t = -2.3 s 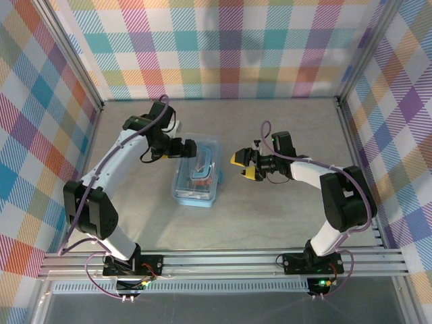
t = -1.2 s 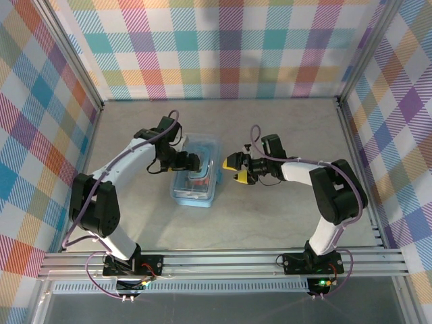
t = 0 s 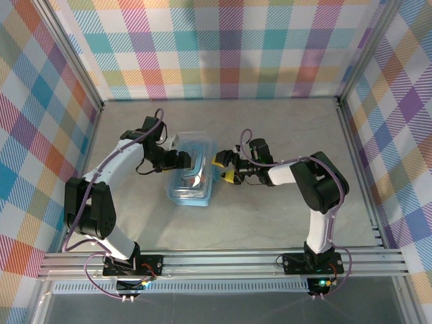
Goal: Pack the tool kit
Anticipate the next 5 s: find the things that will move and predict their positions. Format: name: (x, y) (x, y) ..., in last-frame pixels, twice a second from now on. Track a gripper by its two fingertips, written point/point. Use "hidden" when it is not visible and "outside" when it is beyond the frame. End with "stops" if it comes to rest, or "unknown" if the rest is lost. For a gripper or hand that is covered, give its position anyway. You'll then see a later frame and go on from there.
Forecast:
robot's right gripper: (213, 162)/(221, 175) (209, 160)/(216, 175) (209, 158)/(215, 173) (211, 157)/(218, 172) (205, 152)/(211, 165) (199, 149)/(205, 162) (213, 133)/(221, 144) (222, 171)/(227, 177) (211, 169)/(216, 174) stops

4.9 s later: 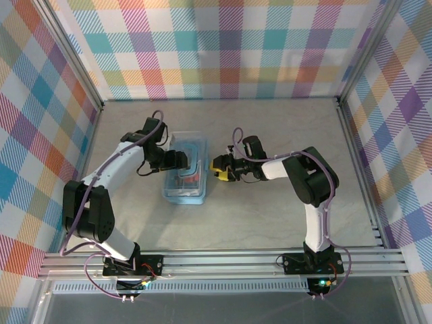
robot's right gripper: (209, 168)/(214, 175) (206, 162)/(210, 171) (202, 163)/(206, 173) (202, 161)/(205, 172) (206, 158)/(209, 168) (206, 162)/(210, 170) (206, 160)/(212, 168) (208, 160)/(213, 168) (201, 157)/(207, 163) (204, 165)/(211, 172) (208, 162)/(216, 167)

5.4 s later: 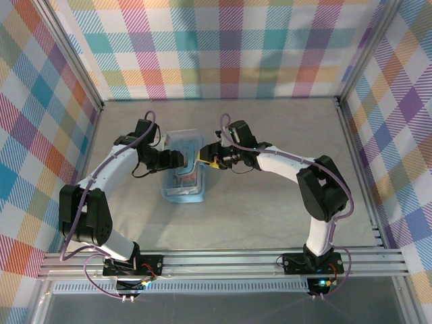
robot's right gripper: (198, 158)/(206, 163) (201, 161)/(208, 165) (202, 163)/(208, 165) (203, 163)/(209, 166) (203, 163)/(209, 166) (203, 163)/(209, 166) (205, 166)/(212, 169) (201, 158)/(207, 162) (200, 158)/(206, 161) (223, 147)/(226, 150) (212, 168)/(216, 171)

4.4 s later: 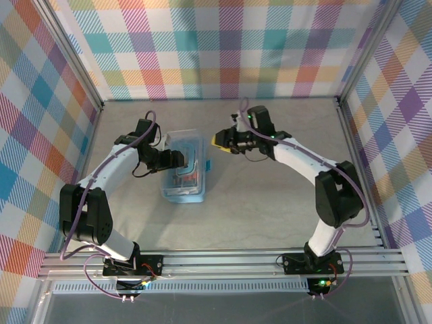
robot's right gripper: (213, 142)/(217, 146) (217, 170)/(221, 174) (210, 166)/(214, 169) (210, 158)/(215, 165) (202, 161)/(207, 170) (201, 160)/(206, 170) (201, 159)/(204, 170) (202, 161)/(205, 170) (205, 159)/(208, 167) (205, 163)/(208, 169) (204, 163)/(207, 169)

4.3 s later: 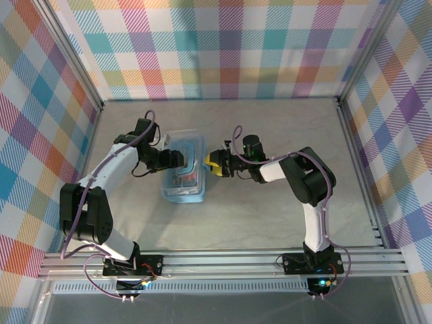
blue toolbox with clear lid: (184, 166) (185, 167) (185, 167) (186, 167) (186, 167) (186, 167) (186, 167) (187, 167) (187, 167) (194, 166) (212, 161)
robot's left gripper: (167, 171)/(182, 168) (167, 171)/(182, 168) (168, 171)/(183, 168) (169, 171)/(185, 169) (169, 171)/(185, 169) (169, 172)/(186, 170) (170, 172)/(186, 170) (170, 172)/(186, 170) (170, 172)/(186, 170) (176, 170)/(192, 169) (204, 159)/(223, 158)
robot's right gripper: (205, 162)/(208, 169) (204, 163)/(207, 169) (204, 164)/(208, 170) (207, 166)/(211, 172) (208, 165)/(212, 171) (207, 166)/(211, 171) (208, 166)/(213, 172) (214, 164)/(220, 171) (209, 169)/(211, 171) (211, 167)/(213, 169) (241, 160)/(244, 163)

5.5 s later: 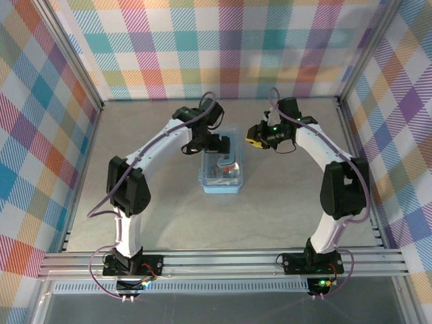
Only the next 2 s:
robot's left gripper: (199, 151)/(223, 151) (130, 161)/(158, 158) (127, 178)/(151, 174) (135, 165)/(158, 162) (133, 160)/(156, 157)
robot's right gripper: (247, 138)/(251, 142) (284, 145)/(306, 149) (281, 173)/(305, 170) (283, 162)/(306, 161) (288, 152)/(311, 153)

